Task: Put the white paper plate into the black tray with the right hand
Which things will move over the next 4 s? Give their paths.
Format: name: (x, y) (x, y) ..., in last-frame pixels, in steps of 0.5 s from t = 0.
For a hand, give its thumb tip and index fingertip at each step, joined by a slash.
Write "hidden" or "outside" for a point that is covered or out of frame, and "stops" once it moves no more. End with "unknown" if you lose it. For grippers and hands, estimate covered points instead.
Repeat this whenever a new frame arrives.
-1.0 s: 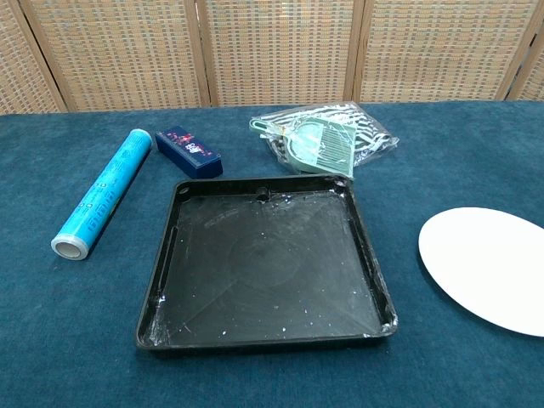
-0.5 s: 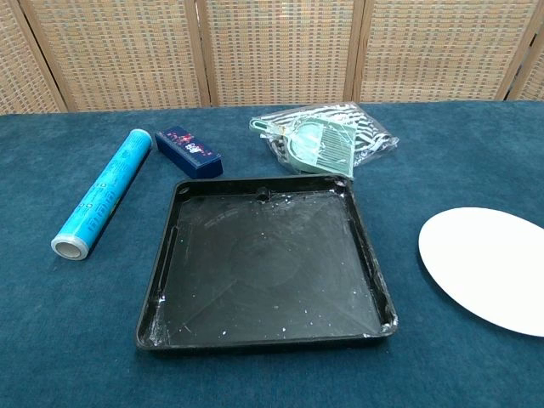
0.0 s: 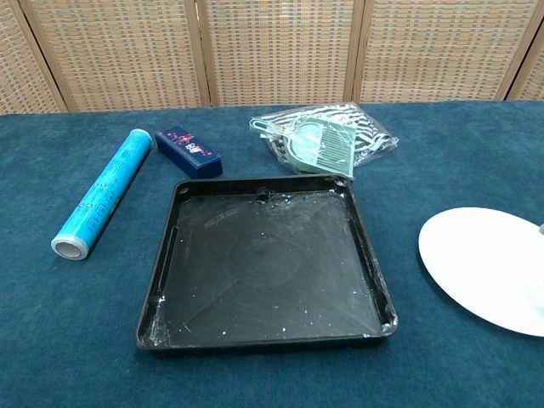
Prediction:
white paper plate: (507, 272) (504, 268) (498, 251) (492, 221) (495, 172) (432, 90) (320, 165) (264, 237) (265, 257)
right robot hand: outside (540, 327)/(490, 251) (532, 307)/(493, 252) (524, 259)/(512, 238) (530, 196)/(530, 186) (474, 112)/(469, 99) (373, 173)/(358, 164) (327, 233)/(269, 211) (373, 214)/(276, 166)

